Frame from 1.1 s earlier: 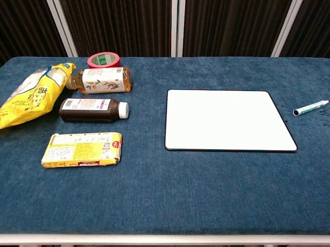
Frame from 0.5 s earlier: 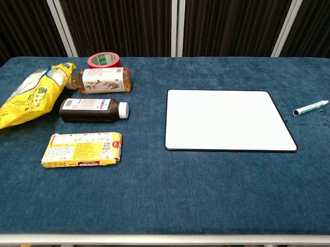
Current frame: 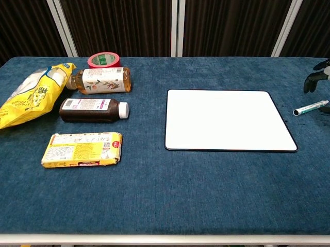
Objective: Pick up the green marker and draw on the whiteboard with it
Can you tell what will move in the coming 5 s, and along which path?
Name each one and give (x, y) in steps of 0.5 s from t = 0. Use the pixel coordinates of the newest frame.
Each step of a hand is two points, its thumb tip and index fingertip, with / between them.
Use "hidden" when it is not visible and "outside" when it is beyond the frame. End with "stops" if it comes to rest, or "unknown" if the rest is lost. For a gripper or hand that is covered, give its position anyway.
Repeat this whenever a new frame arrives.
green and white marker: (311, 108) (311, 108) (311, 107) (301, 103) (257, 84) (216, 79) (203, 90) (210, 94) (218, 90) (207, 88) (203, 101)
black and silver robot hand: (320, 110)/(306, 92) (308, 115)/(297, 102) (304, 115)/(298, 106) (295, 107)/(291, 100) (256, 81)/(253, 72) (219, 69)/(222, 59) (206, 80)/(209, 71) (214, 85)/(217, 75) (222, 81)/(225, 72) (210, 79)/(213, 70) (205, 92)/(205, 83)

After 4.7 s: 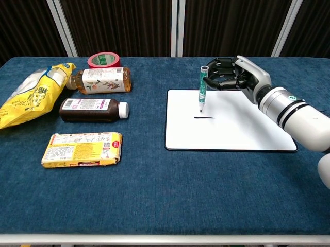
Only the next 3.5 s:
green and white marker: (203, 89) (204, 109) (222, 88) (202, 95) (208, 101) (257, 79) (307, 87) (312, 107)
black and silver robot hand: (205, 79)/(207, 70) (205, 101)/(204, 92) (224, 80)/(225, 70) (203, 86)/(203, 77) (207, 95)/(206, 86) (257, 75)/(257, 64) (299, 95)/(293, 87) (308, 113)/(300, 107)

